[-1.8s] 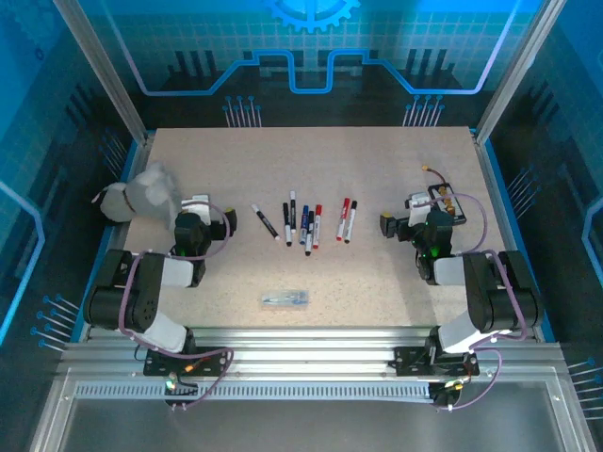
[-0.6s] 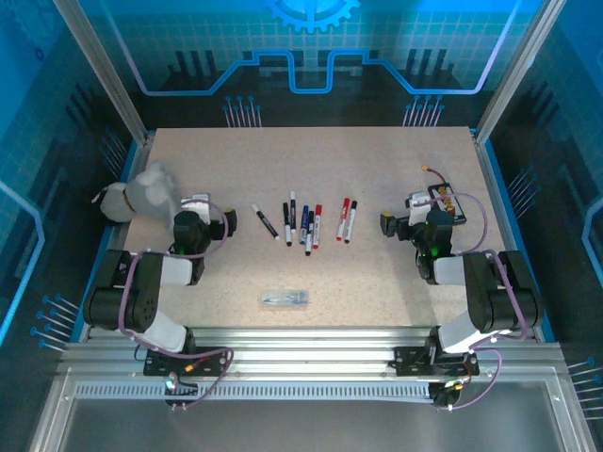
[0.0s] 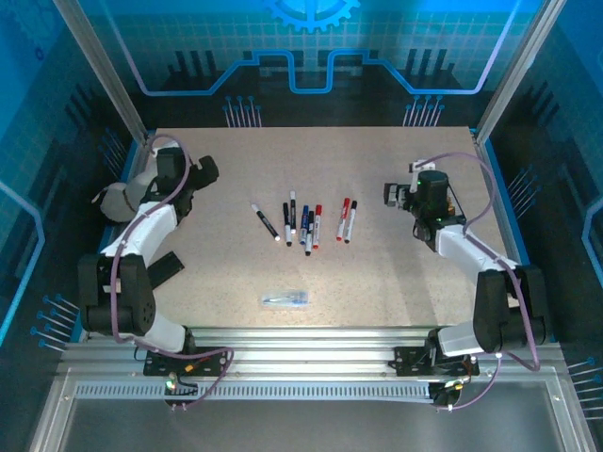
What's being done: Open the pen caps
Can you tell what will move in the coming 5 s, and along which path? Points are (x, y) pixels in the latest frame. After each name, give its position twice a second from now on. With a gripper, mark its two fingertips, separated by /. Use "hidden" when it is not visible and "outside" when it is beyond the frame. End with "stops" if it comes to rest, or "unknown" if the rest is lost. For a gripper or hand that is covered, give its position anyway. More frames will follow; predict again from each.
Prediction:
robot's left gripper: (177, 179)/(207, 165) (198, 194)/(225, 178) (226, 195)/(256, 183) (225, 199)/(254, 188) (226, 203)/(253, 194) (229, 209)/(251, 202) (242, 204)/(259, 200) (248, 208)/(262, 205) (251, 212)/(261, 209) stops
robot's right gripper: (393, 186)/(426, 186) (358, 186)/(393, 184) (314, 197)/(344, 190) (293, 202)/(319, 196) (285, 205)/(310, 199) (284, 209)/(305, 203) (284, 211)/(303, 205) (283, 212)/(302, 207) (282, 214)/(300, 209) (279, 216)/(296, 211) (273, 227)/(289, 222)

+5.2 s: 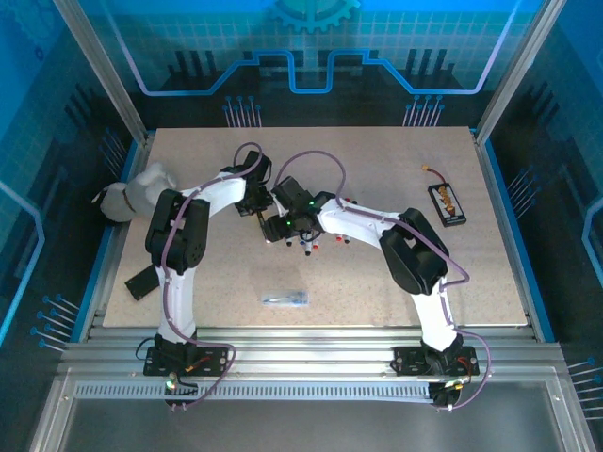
black marker with white end: (262, 225) (266, 224) (268, 223) (271, 219) (274, 216) (274, 216) (274, 216) (275, 217) (275, 217) (285, 224) (303, 234)
clear pen cap: (256, 209) (258, 208) (259, 206) (266, 200) (269, 197) (269, 197) (269, 197) (269, 196) (269, 195) (264, 188) (257, 176)
robot's left gripper: (256, 209)/(259, 208) (265, 210)/(268, 210) (268, 206)/(270, 205) (268, 204)/(270, 203) (269, 201)/(271, 200) (270, 200)/(272, 199) (270, 199)/(272, 198) (270, 196)/(272, 195) (266, 197)/(274, 193) (269, 196)/(272, 195) (264, 185)/(267, 183)
robot's right gripper: (271, 233)/(286, 227) (263, 229)/(278, 224) (265, 228)/(280, 223) (270, 230)/(284, 226) (273, 227)/(285, 226) (271, 218)/(279, 219) (270, 220)/(278, 221) (274, 222)/(275, 222) (273, 225)/(275, 225) (271, 222)/(273, 222) (287, 246)/(289, 246)

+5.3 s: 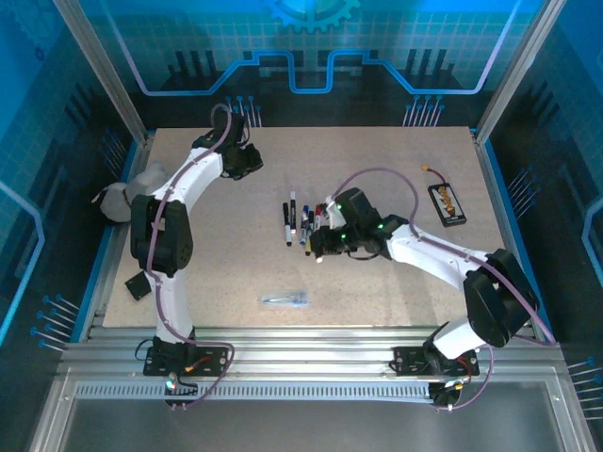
black marker with white end: (313, 240) (374, 196) (396, 191) (398, 195) stops
clear pen cap: (253, 169) (239, 183) (231, 189) (230, 191) (231, 193) (232, 194) hidden hidden hidden hidden hidden
robot's left gripper: (253, 168)/(256, 166) (241, 181)/(245, 180) (227, 190)/(231, 189) (227, 194)/(231, 193) (226, 195)/(234, 193) (229, 187)/(242, 185) (272, 192)/(283, 191) (278, 199)/(289, 198) (277, 207)/(288, 206) (277, 211)/(287, 210) (278, 210)/(282, 210)
robot's right gripper: (310, 246)/(312, 246) (377, 201)/(379, 202) (394, 201)/(396, 201) (394, 203)/(400, 203) (394, 203)/(402, 203) (395, 191)/(407, 192) (355, 205)/(366, 204) (350, 207)/(361, 206) (348, 208)/(359, 207) (348, 209)/(358, 208) (344, 212)/(353, 211)

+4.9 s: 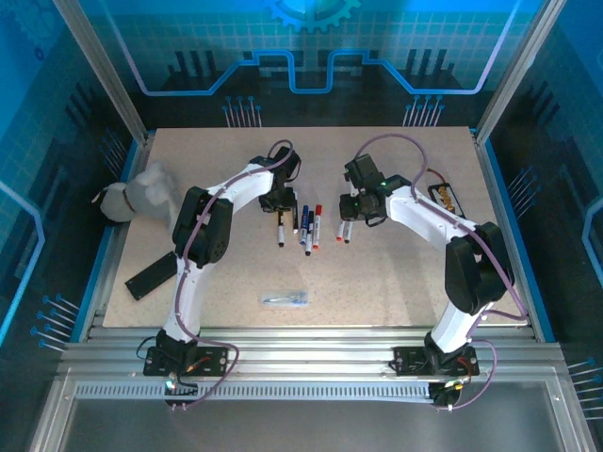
black and white marker: (281, 226) (284, 221) (288, 212) (291, 212) (294, 213) (297, 213) (296, 214) (298, 218) (306, 241) (315, 252) (339, 234)
black pen cap: (280, 209) (282, 203) (286, 194) (289, 194) (291, 195) (293, 195) (293, 196) (295, 199) (302, 202) (288, 183) (266, 172)
robot's left gripper: (278, 210)/(283, 210) (278, 209)/(280, 209) (285, 196)/(288, 196) (291, 197)/(293, 196) (293, 196)/(295, 195) (294, 194)/(296, 193) (291, 196)/(298, 193) (293, 197)/(296, 196) (306, 205)/(309, 204) (275, 154)/(278, 152) (259, 175)/(262, 174)
robot's right gripper: (346, 212)/(355, 211) (326, 218)/(334, 217) (300, 216)/(312, 217) (294, 220)/(306, 222) (291, 216)/(299, 217) (294, 218)/(294, 218) (291, 218)/(293, 218) (292, 221)/(294, 221) (306, 230)/(308, 230) (297, 295)/(299, 295) (339, 223)/(342, 223)

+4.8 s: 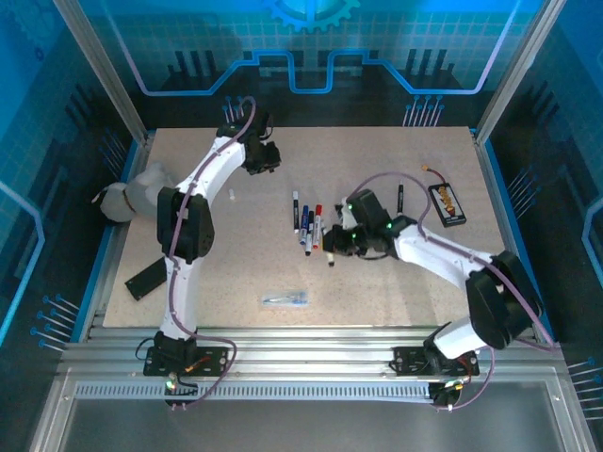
black and white marker: (327, 243) (357, 221) (382, 204) (387, 206) (392, 208) (393, 209) (390, 209) (383, 209) stops
black pen cap: (270, 168) (259, 179) (251, 188) (252, 192) (253, 196) (251, 196) (251, 196) hidden hidden hidden (251, 196)
robot's left gripper: (269, 166)/(272, 165) (248, 182)/(251, 181) (248, 190)/(251, 189) (249, 192)/(253, 191) (249, 193)/(257, 191) (265, 185)/(278, 182) (285, 184)/(299, 183) (285, 192)/(297, 191) (287, 196)/(296, 196) (289, 196)/(292, 195) (285, 191)/(288, 191)
robot's right gripper: (323, 247)/(325, 247) (363, 211)/(365, 211) (380, 210)/(382, 210) (386, 211)/(396, 211) (389, 213)/(400, 213) (362, 193)/(376, 194) (346, 205)/(362, 206) (344, 204)/(360, 205) (344, 204)/(358, 205) (337, 203)/(350, 205) (310, 208)/(320, 210)

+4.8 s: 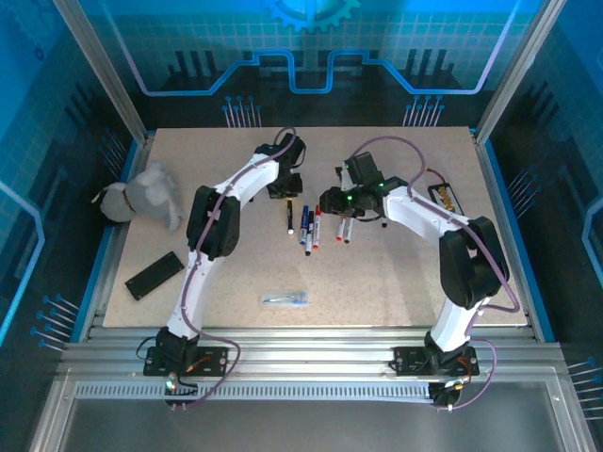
black marker with white end: (290, 213) (292, 203) (296, 203) (298, 205) (298, 206) (298, 207) (300, 246) (326, 242) (358, 213) (372, 213) (376, 211)
clear pen cap: (289, 195) (291, 185) (295, 183) (297, 185) (296, 186) (296, 186) (284, 173) (272, 177) (269, 192) stops
robot's left gripper: (287, 196)/(289, 195) (289, 184)/(291, 184) (293, 184)/(296, 184) (295, 183)/(298, 183) (293, 187)/(300, 185) (296, 187)/(297, 186) (294, 172)/(296, 171) (274, 179)/(277, 179) (265, 191)/(267, 191) (260, 193)/(269, 192) (262, 192)/(272, 191)
robot's right gripper: (322, 206)/(333, 208) (298, 210)/(308, 214) (290, 211)/(300, 215) (292, 213)/(294, 214) (291, 216)/(294, 216) (290, 215)/(293, 216) (296, 275)/(299, 276) (322, 247)/(325, 248) (358, 225)/(362, 225) (369, 223)/(372, 223) (377, 219)/(383, 219)

